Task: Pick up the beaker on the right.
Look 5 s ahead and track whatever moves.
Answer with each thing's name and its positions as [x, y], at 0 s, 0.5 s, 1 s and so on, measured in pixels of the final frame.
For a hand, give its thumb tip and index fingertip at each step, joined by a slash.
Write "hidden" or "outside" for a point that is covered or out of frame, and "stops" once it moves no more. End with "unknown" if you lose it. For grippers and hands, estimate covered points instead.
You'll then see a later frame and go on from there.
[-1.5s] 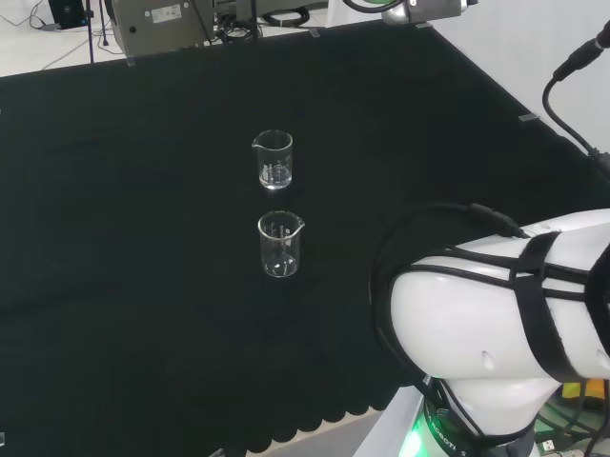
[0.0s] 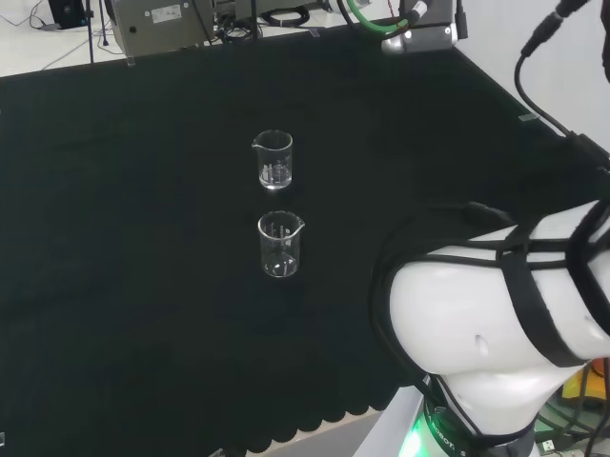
robot hand: outside [312, 63]/[330, 32] [314, 88]/[332, 51] [306, 107]/[325, 68] [299, 126]/[314, 84] [293, 144]/[300, 99] [286, 159]/[286, 112] [281, 163]/[280, 116] [277, 166]/[277, 119] [270, 166]/[267, 121] [265, 167]/[263, 123]

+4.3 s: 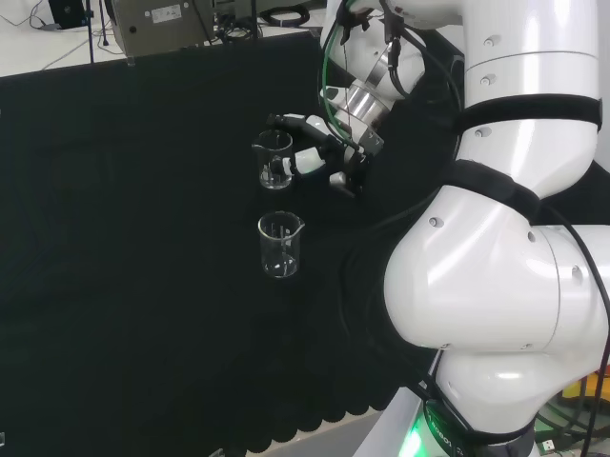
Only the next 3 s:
clear glass beaker: [274, 160] [274, 160] [274, 160] [274, 160] [274, 160] [277, 161] [287, 128]
robot hand: [273, 167]/[270, 120] [267, 166]/[264, 122] [263, 168]/[261, 124] [261, 170]/[259, 130] [261, 171]/[257, 137] [261, 171]/[261, 140] [269, 143]/[267, 110]

